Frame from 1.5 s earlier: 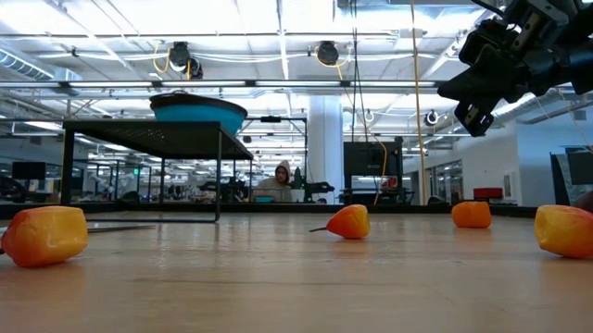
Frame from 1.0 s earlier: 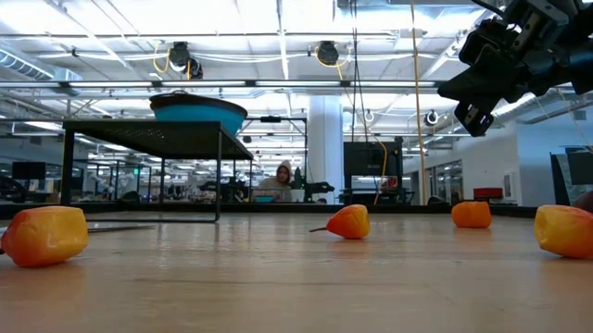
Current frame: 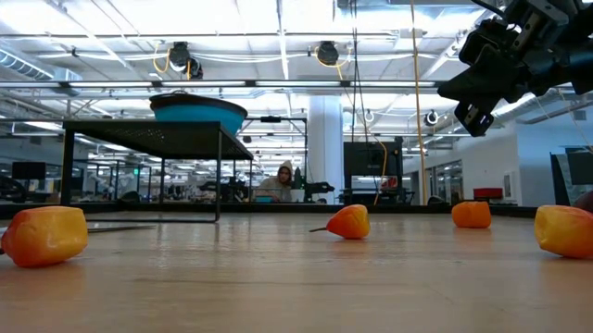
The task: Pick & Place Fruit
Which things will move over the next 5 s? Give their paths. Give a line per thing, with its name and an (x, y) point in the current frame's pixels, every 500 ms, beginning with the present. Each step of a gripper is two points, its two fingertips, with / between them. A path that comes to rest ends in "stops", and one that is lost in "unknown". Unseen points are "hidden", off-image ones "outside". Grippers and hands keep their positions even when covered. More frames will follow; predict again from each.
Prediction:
robot's left gripper: outside outside (213, 54)/(227, 48) (200, 76)/(214, 76) (197, 101)/(210, 101) (185, 114)/(199, 116) (180, 115)/(194, 117) (177, 115)/(199, 118) (193, 81)/(217, 78) (234, 15)/(244, 6) outside
robot's right gripper: (439, 91)/(439, 91) (439, 91)/(439, 91) (439, 91)/(439, 91) (439, 91)/(439, 91) (439, 91)/(439, 91) (439, 90)/(439, 90) (439, 90)/(439, 90) (439, 90)/(439, 90) (441, 81)/(441, 81) (440, 62)/(440, 62) (449, 43)/(449, 43)

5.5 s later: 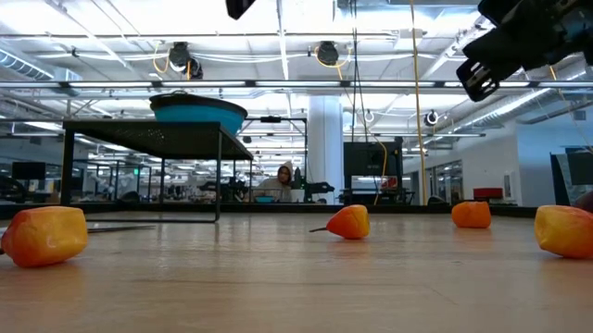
robot's left gripper: outside outside outside outside (134, 16)/(133, 15) (127, 18)/(127, 17) (127, 18)/(126, 17) (126, 22)/(125, 21) (126, 22)/(125, 21) (130, 25)/(128, 22) (132, 27)/(130, 25)
robot's right gripper: (467, 51)/(467, 51) (488, 60)/(488, 60) (487, 95)/(487, 95) (471, 101)/(471, 101) (476, 118)/(473, 119) (498, 113)/(474, 125) (491, 137)/(462, 143) (484, 179)/(454, 179) (486, 203)/(449, 198) (492, 227)/(446, 216) (492, 230)/(453, 221)

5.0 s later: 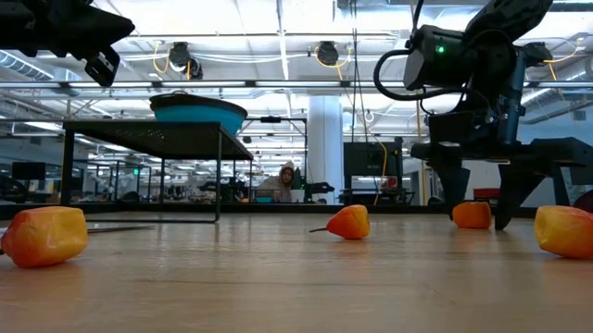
small orange fruit: (472, 215) (454, 188) (392, 61) hidden hidden hidden hidden (378, 7) (364, 43) (321, 25) hidden
robot's left gripper: (132, 27)/(130, 25) (132, 29)/(130, 26) (131, 29)/(130, 27) (131, 37)/(129, 34) (131, 36)/(129, 34) (132, 22)/(130, 20) (133, 21)/(131, 18) outside (153, 8)/(150, 1) outside outside
robot's right gripper: (492, 230)/(453, 221) (469, 212)/(447, 206) (393, 65)/(386, 70) outside outside outside outside outside (361, 52)/(358, 46) (317, 32)/(318, 23) outside

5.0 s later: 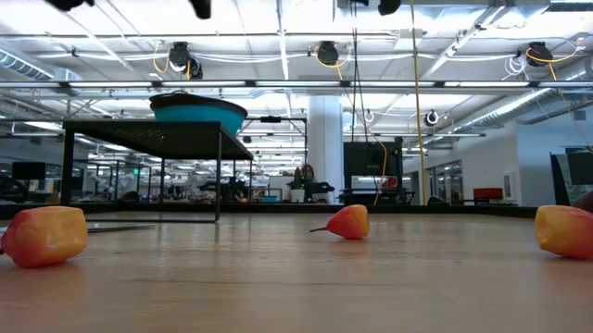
small orange fruit: hidden hidden hidden hidden hidden hidden hidden (317, 4) (302, 26) (273, 52) (244, 77)
robot's left gripper: outside outside outside outside outside outside outside outside (307, 21)/(309, 6) (265, 61)/(272, 52) (247, 83)/(254, 78)
robot's right gripper: outside outside outside outside outside outside outside outside (354, 22)/(355, 18) (382, 47)/(381, 47) (415, 16)/(415, 16)

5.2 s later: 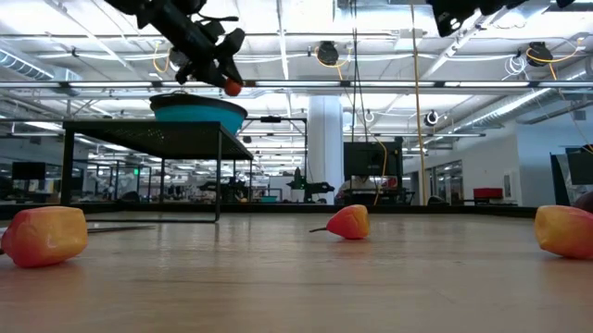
robot's left gripper: (235, 87)/(243, 83) (208, 101)/(216, 99) (208, 118)/(217, 116) (206, 122)/(215, 121) (199, 119)/(215, 115) (237, 66)/(251, 52) (267, 37)/(279, 19) (298, 12)/(302, 1) (292, 0)/outside (236, 1)/(236, 0) (166, 11)/(165, 9)
robot's right gripper: outside (445, 3)/(444, 3) (449, 3)/(449, 3) (449, 3)/(449, 3) (449, 3)/(449, 3) (449, 3)/(449, 3) (451, 9)/(450, 9) (471, 17)/(471, 17) outside (498, 1)/(498, 1) (478, 4)/(478, 4)

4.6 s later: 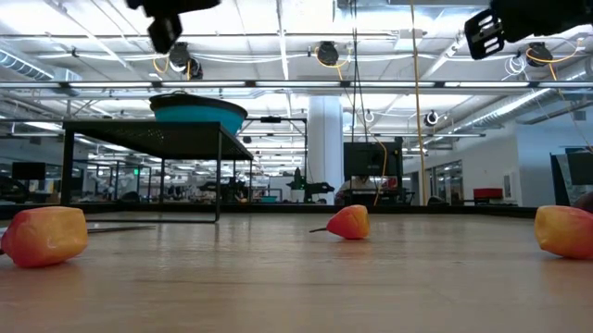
dark red plum: (591, 210) (591, 210) (591, 210) (591, 210) (591, 210) (591, 210) (591, 210) (591, 210) (583, 206) (568, 197) (495, 150)
robot's left gripper: outside (157, 14)/(157, 13) (129, 30)/(128, 29) (120, 28)/(118, 26) stops
robot's right gripper: (495, 8)/(495, 8) outside (490, 1)/(490, 1) (575, 64)/(575, 64) (580, 72)/(572, 75) outside/(545, 87) outside/(536, 148) outside/(541, 200) outside/(550, 215) outside/(557, 222) (549, 197)/(494, 188)

